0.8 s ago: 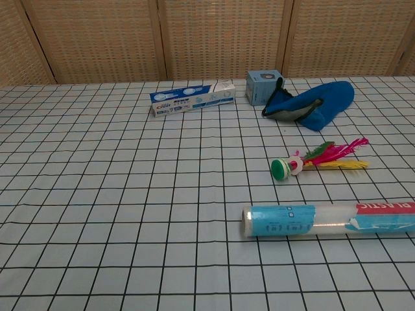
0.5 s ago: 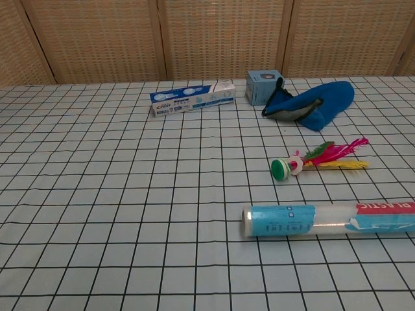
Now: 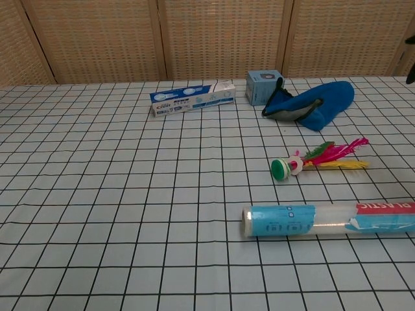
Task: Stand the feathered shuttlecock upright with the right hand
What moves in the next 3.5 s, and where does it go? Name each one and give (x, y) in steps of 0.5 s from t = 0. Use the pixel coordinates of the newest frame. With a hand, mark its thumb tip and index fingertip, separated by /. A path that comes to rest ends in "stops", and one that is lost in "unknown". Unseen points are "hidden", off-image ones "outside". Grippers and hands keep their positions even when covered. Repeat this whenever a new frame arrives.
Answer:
colorful feathered shuttlecock: (318, 159) (318, 159) (318, 158) (318, 158) (331, 137) (350, 117) (357, 121) (351, 123)
five-fingered robot hand: outside (366, 141)/(351, 123) (359, 142)/(351, 134) (353, 142)/(351, 141) (359, 111)/(356, 109) (366, 90)/(363, 88) (367, 105)/(363, 103) outside

